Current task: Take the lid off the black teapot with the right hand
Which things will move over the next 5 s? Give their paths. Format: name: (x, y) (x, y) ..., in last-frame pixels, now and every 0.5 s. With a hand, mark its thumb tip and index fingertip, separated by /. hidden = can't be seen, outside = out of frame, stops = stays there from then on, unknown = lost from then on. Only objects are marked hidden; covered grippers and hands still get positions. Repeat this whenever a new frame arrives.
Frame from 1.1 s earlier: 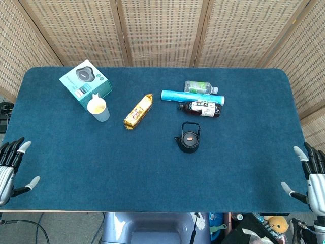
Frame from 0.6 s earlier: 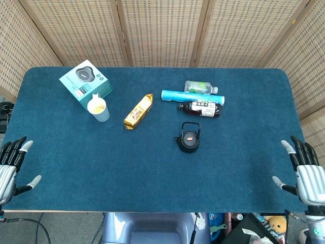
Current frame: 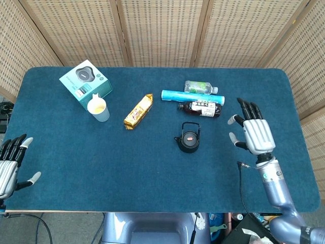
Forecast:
black round teapot lid: (190, 139) (190, 139) (190, 139) (190, 139) (190, 139) (190, 139) (191, 138) (191, 147) (194, 160) (199, 171) (202, 173)
left robot hand: (40, 172)/(32, 138) (38, 171)/(29, 136) (38, 170)/(29, 136) (37, 170)/(28, 135) (36, 170)/(26, 135) (36, 170)/(27, 135) (37, 170)/(27, 135) (37, 171)/(28, 136) (38, 172)/(29, 137) stops
right robot hand: (230, 133)/(229, 123) (207, 135)/(206, 128) (196, 139)/(195, 133) (191, 140)/(190, 135) (190, 141)/(189, 136) (191, 141)/(190, 137) (192, 139)/(190, 136) (193, 148)/(190, 144) (195, 161)/(191, 157) (198, 172)/(193, 168) (216, 168)/(198, 144)

